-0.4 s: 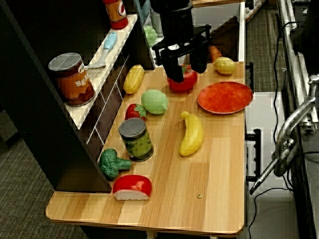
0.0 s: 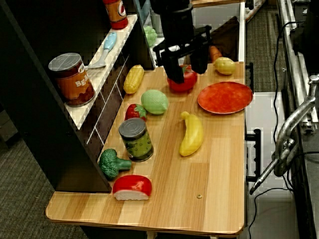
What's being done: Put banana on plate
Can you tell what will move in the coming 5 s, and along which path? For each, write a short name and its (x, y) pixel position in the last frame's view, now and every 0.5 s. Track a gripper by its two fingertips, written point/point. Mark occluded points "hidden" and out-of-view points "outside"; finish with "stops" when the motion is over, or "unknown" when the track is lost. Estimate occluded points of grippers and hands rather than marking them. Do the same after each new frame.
yellow banana: (192, 134) (192, 134) (192, 134) (192, 134) (192, 134) (192, 134) (192, 135) (190, 137) (179, 128) (187, 113) (208, 100)
black gripper: (180, 83)/(201, 73) (175, 98)/(198, 91) (170, 114)/(196, 109) (169, 123)/(196, 118) (172, 127)/(198, 122) (176, 132)/(200, 126) (178, 138)/(202, 131) (180, 146)/(204, 138) (169, 137)/(194, 129) (177, 122)/(203, 114) (197, 110)/(223, 102)

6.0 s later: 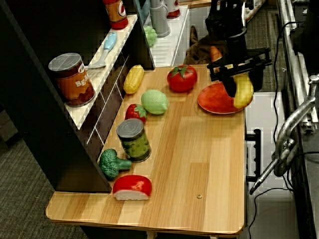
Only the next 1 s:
yellow banana: (242, 87) (239, 90) (237, 92)

